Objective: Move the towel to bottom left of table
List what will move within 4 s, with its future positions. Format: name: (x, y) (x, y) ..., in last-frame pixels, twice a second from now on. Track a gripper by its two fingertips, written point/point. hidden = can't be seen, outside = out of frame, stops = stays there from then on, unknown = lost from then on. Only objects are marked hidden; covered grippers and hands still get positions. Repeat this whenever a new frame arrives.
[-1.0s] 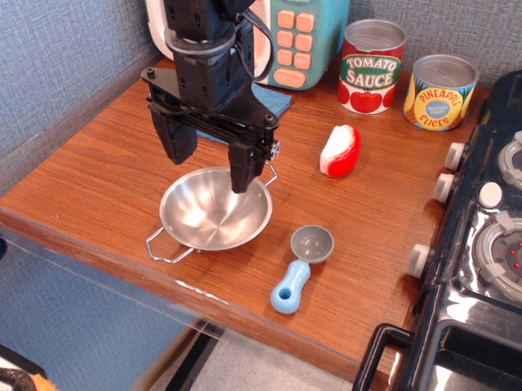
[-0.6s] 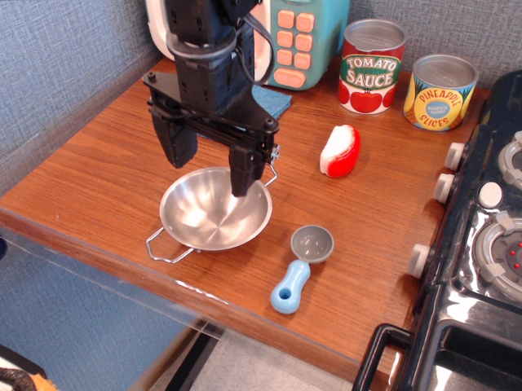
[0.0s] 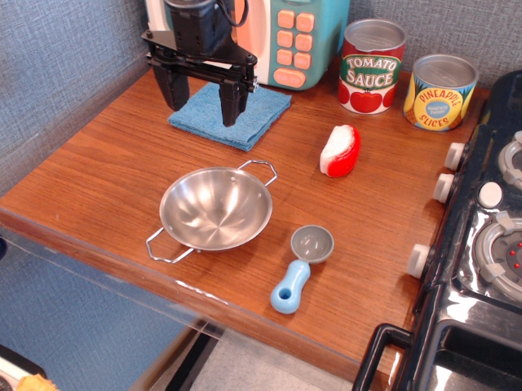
blue folded towel: (231, 112) (231, 112) (231, 112) (229, 112) (206, 129) (143, 175) (105, 203) stops
black robot gripper: (177, 109)/(229, 125) (199, 103)/(246, 115) (219, 107)/(262, 119) (217, 110)/(260, 122) (193, 129)/(236, 141) (118, 178)/(165, 192) (66, 210)/(117, 226) (68, 144)/(122, 159) (79, 107)/(132, 125)

